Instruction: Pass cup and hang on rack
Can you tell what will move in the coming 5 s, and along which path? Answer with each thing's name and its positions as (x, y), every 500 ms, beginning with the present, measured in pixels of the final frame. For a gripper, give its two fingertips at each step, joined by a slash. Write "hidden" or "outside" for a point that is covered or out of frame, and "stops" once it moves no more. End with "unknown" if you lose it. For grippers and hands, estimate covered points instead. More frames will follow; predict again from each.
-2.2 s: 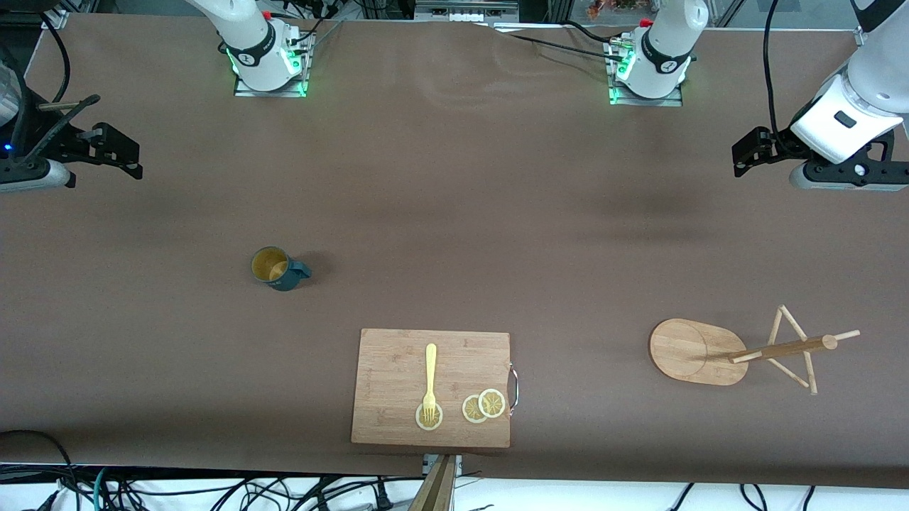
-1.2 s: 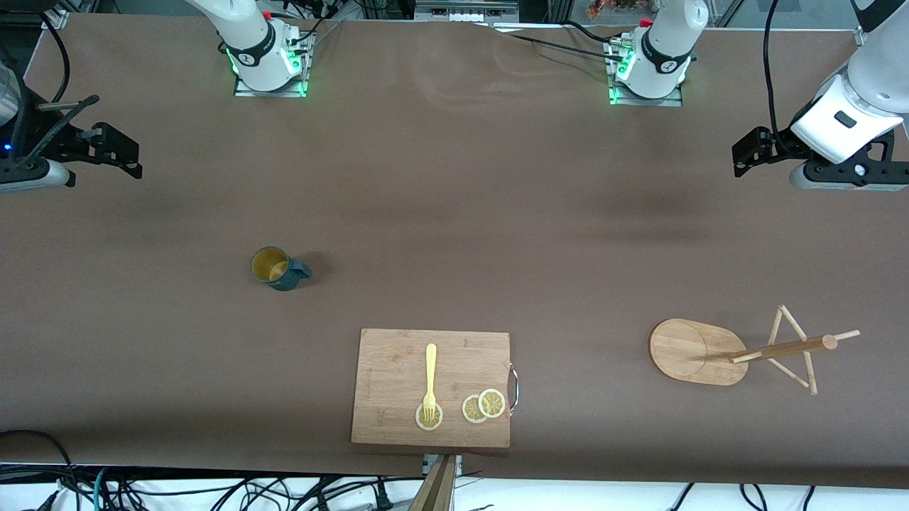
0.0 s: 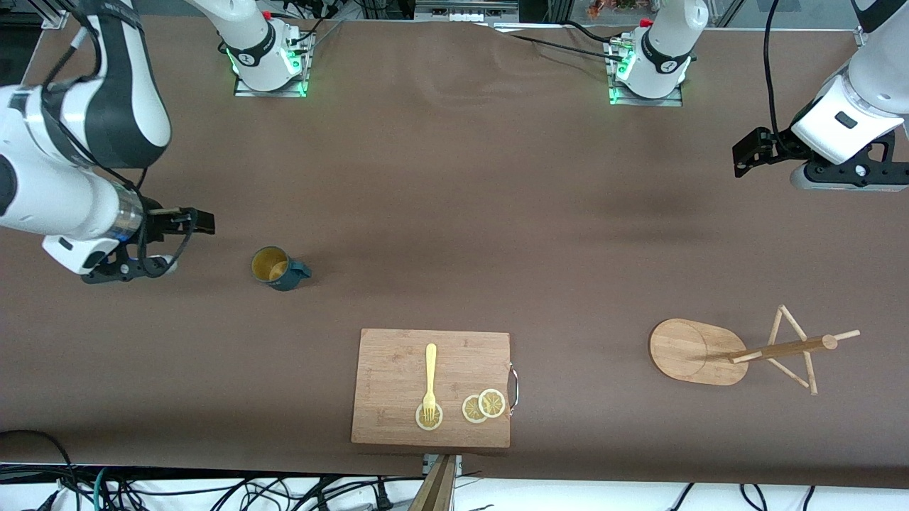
teal mug with yellow interior: (280, 268) (280, 268) (280, 268) (280, 268) (285, 267) (346, 265) (446, 245) (509, 225) (520, 219) stops
robot's left gripper: (738, 172)/(796, 174) (739, 172)/(796, 174) (739, 172)/(796, 174) (739, 172)/(796, 174) (739, 172)/(796, 174) (737, 174)/(793, 176) (729, 204)/(784, 209) (725, 200)/(780, 208) (718, 198)/(769, 207) (701, 215)/(744, 234) (679, 216)/(707, 251)
robot's right gripper: (164, 236)/(210, 230) (202, 250)/(242, 245) (217, 265)/(254, 261) (237, 270)/(259, 268) (261, 268)/(262, 268) (316, 268)/(318, 268) (420, 245)/(422, 245) (489, 222)/(491, 222) (505, 209)/(506, 209) (501, 208)/(519, 208) (467, 201)/(502, 202)

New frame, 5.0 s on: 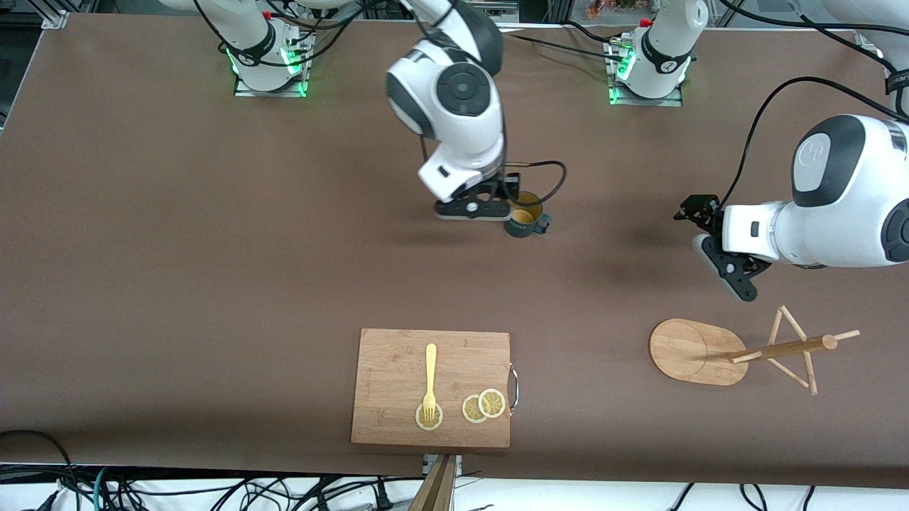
teal mug with yellow interior: (525, 214) (525, 214) (525, 214) (525, 214) (525, 214) (525, 214) (525, 214) (524, 212) (532, 214) (542, 218) (557, 221)
robot's left gripper: (678, 216)/(705, 251) (642, 213)/(651, 255) (595, 225)/(594, 267) (567, 231)/(562, 269) (559, 217)/(553, 252) (548, 213)/(541, 246) (540, 218)/(536, 242) (537, 220)/(536, 227) (545, 220)/(545, 228) (553, 221)/(552, 230) (566, 225)/(564, 234)
robot's right gripper: (463, 201)/(500, 203) (333, 240)/(382, 249) (224, 226)/(274, 234) (138, 180)/(188, 182) (131, 179)/(182, 180) (151, 190)/(201, 190) (130, 190)/(181, 193) (119, 189)/(171, 193) (122, 194)/(172, 198) (138, 220)/(187, 222) (141, 222)/(191, 220)

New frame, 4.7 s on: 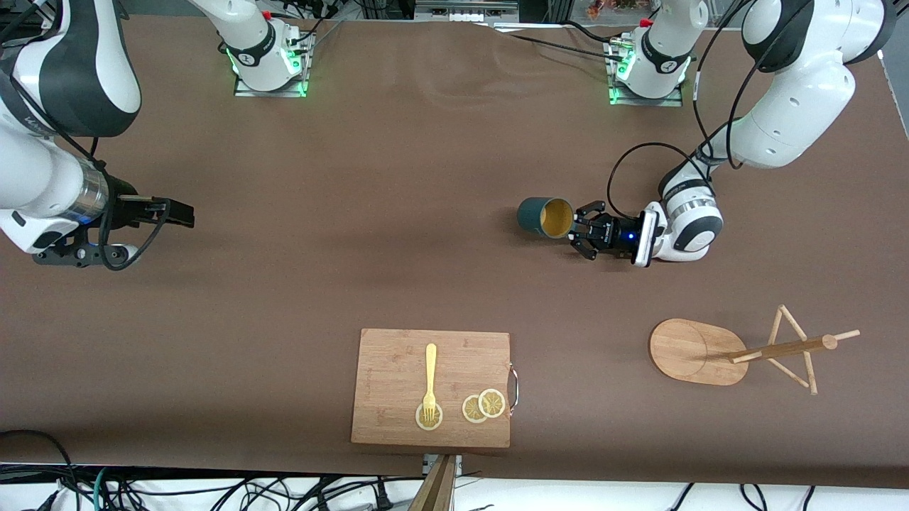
teal mug with yellow interior: (545, 219) (563, 222) (586, 222) (643, 206) (711, 201) (747, 215) (758, 242) (764, 263) (771, 279) (778, 296) (778, 306)
robot's left gripper: (558, 221)/(556, 230) (571, 228)/(569, 237) (595, 225)/(593, 234) (656, 206)/(652, 215) (728, 193)/(723, 202) (767, 209)/(761, 215) (778, 234)/(772, 237) (774, 255)/(769, 256) (794, 265)/(788, 265) (795, 282)/(789, 282) (805, 297)/(799, 296)
robot's right gripper: (139, 222)/(189, 222) (143, 222)/(193, 220) (144, 219)/(194, 216) (123, 212)/(173, 211) (97, 187)/(148, 188) (91, 183)/(144, 184) (87, 184)/(142, 182) (57, 164)/(116, 163) (60, 170)/(118, 169) (78, 182)/(134, 181) (85, 183)/(141, 181)

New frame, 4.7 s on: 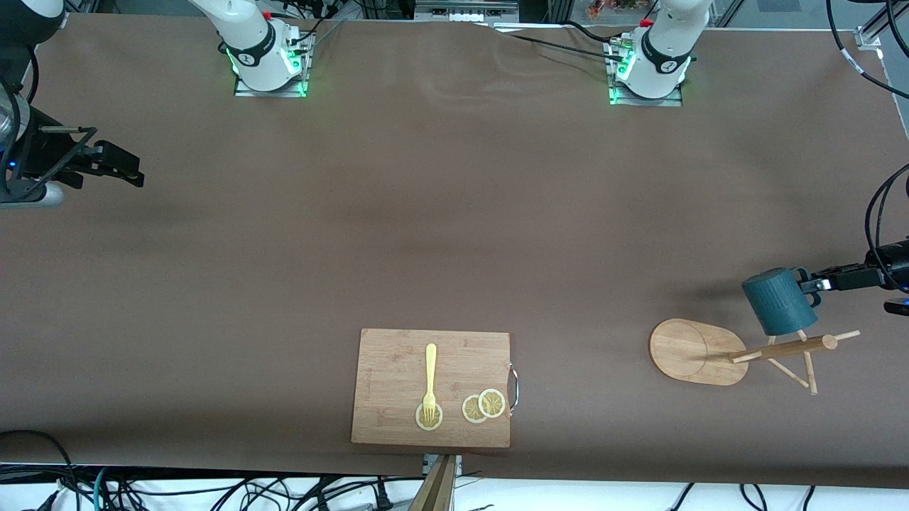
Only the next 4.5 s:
teal mug with yellow interior: (780, 301) (777, 309) (774, 316) stops
robot's left gripper: (799, 287)/(794, 287) (804, 300)/(798, 299) (802, 302)/(797, 301) (824, 303)/(805, 298) (824, 278)/(827, 275) (814, 258)/(850, 264) (775, 231)/(829, 246) (736, 211)/(793, 229) (735, 183)/(795, 196) (730, 177)/(788, 188)

